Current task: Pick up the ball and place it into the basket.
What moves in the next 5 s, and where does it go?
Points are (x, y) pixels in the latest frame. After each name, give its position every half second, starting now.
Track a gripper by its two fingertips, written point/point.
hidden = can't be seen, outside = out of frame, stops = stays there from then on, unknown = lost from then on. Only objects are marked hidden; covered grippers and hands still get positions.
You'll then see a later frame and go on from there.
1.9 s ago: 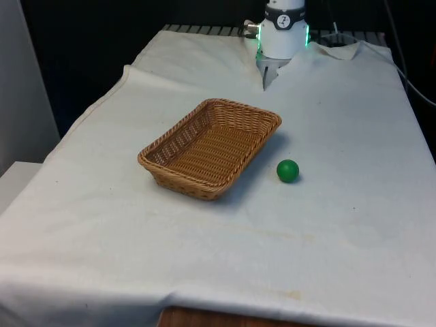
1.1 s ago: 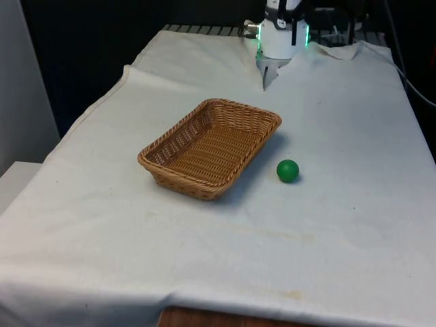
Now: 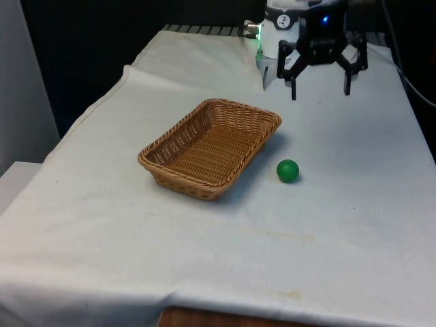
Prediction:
green ball: (287, 171) (287, 171) (287, 171) (292, 170) (302, 170) (305, 155) (303, 131) (300, 103) (283, 89) (255, 94) (233, 108)
black two-finger gripper: (294, 99)/(347, 94) (266, 130)/(317, 127) (273, 161)/(322, 158) (279, 175)/(327, 172) (290, 180)/(320, 178) (293, 168)/(319, 166) (291, 143)/(317, 141) (287, 116)/(315, 112) (271, 102)/(298, 99) (242, 106)/(269, 105) (220, 119)/(245, 120)

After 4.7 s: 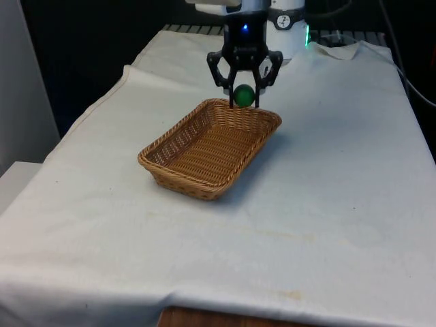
green ball: (244, 96) (226, 117) (224, 127) (225, 135) (216, 136) (210, 136) (205, 135) (201, 135) stops
black two-finger gripper: (231, 107)/(257, 107) (213, 126)/(237, 128) (211, 136)/(235, 138) (211, 140)/(236, 142) (203, 138)/(244, 140) (204, 122)/(251, 123) (208, 103)/(257, 102) (212, 84)/(263, 82) (219, 70)/(270, 64) (230, 68)/(280, 60) (253, 70)/(304, 62)

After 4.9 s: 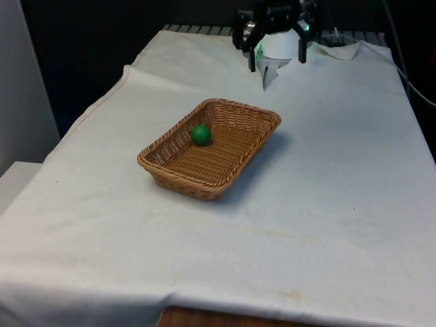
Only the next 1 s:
black two-finger gripper: (253, 71)/(303, 62) (254, 68)/(305, 61) (252, 61)/(305, 56)

